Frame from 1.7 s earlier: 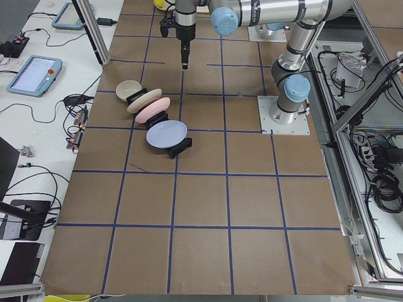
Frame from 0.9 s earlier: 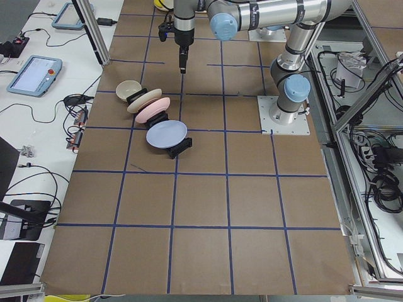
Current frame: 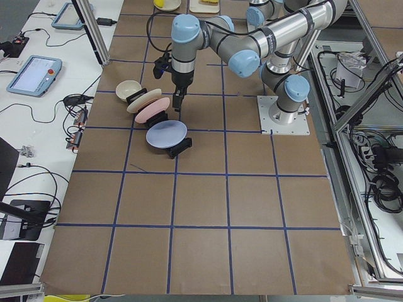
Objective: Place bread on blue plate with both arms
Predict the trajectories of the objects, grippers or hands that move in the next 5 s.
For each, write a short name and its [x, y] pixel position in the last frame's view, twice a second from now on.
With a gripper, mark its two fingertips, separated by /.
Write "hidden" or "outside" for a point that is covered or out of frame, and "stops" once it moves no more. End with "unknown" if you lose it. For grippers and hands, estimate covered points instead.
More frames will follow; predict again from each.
blue plate: [167, 134] [167, 134] [167, 134] [167, 134] [168, 133] [169, 132] [174, 126] [186, 106] [193, 86] [189, 66] [186, 47]
black gripper: [177, 112]/[178, 109] [161, 132]/[164, 129] [146, 152]/[150, 150] [143, 159]/[148, 156] [146, 157]/[151, 155] [151, 153]/[154, 151] [159, 143]/[161, 142] [175, 121]/[177, 119] [186, 98]/[189, 97] [188, 76]/[190, 75] [190, 54]/[191, 52]

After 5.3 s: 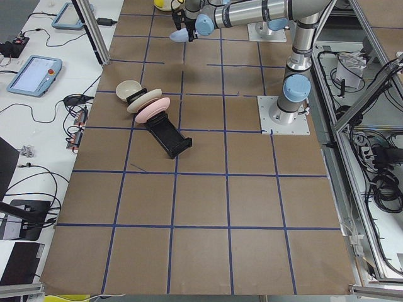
blue plate: [183, 35] [186, 42] [189, 49] [191, 55] stops
yellow bread: hidden hidden hidden [187, 36] [193, 41] [196, 46] [196, 52] [195, 55] stops
black gripper: [191, 42]/[191, 40] [184, 58]/[184, 56] [178, 75]/[176, 72] [172, 89]/[169, 86] [176, 86]/[173, 83] [179, 84]/[177, 81] [181, 82]/[180, 79] [182, 79]/[182, 76] [183, 75]/[183, 72] [183, 72]/[183, 70] [184, 71]/[183, 69]

